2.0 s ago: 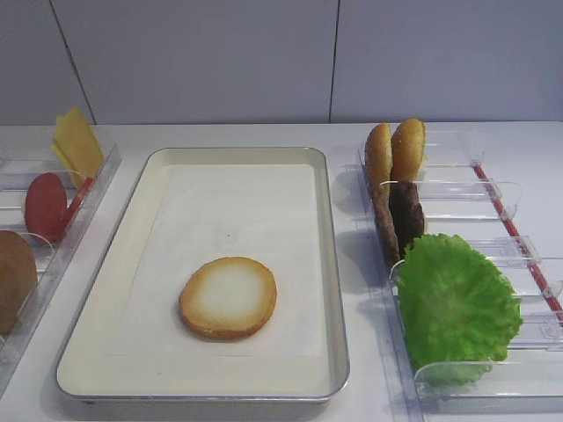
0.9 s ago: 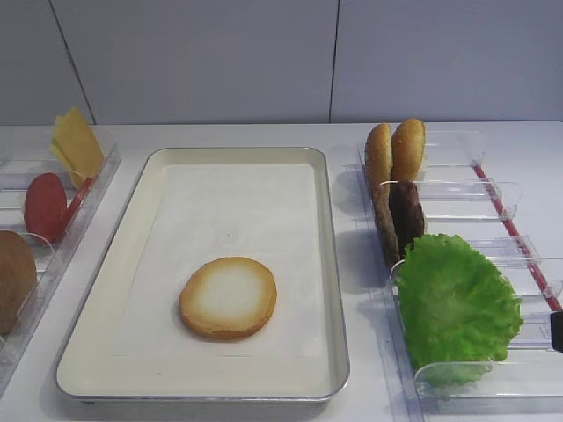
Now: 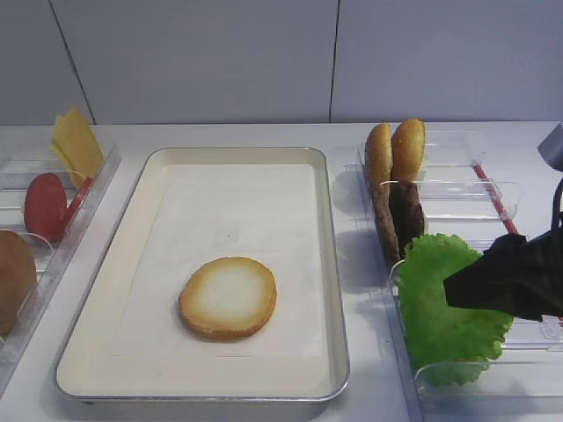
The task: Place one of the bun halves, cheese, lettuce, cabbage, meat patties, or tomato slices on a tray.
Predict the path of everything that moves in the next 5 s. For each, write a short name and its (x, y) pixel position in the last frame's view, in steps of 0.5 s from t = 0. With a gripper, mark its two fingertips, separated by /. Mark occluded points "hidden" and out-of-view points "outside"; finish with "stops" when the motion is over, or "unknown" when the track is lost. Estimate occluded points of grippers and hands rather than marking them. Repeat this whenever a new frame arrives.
round green lettuce leaf: (454, 302) (451, 301) (421, 246) (302, 236) (206, 253) (192, 281) (208, 295) (225, 297) (231, 295) stops
robot's right gripper: (452, 298)/(491, 305) (458, 296)/(465, 297) (435, 224)/(438, 225) (303, 212)/(306, 214) (194, 223)/(198, 224) (193, 258)/(196, 259) (233, 276)/(237, 276) (249, 280)/(252, 279) (228, 272)/(276, 260) (246, 245)/(299, 228) (279, 220)/(324, 205)

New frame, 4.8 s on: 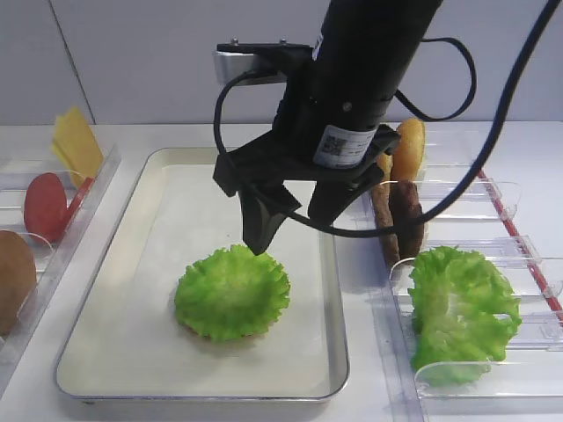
robot's right gripper: (258, 241)/(307, 224) (333, 174)/(378, 158) (507, 230)/(550, 205) outside outside outside outside stops

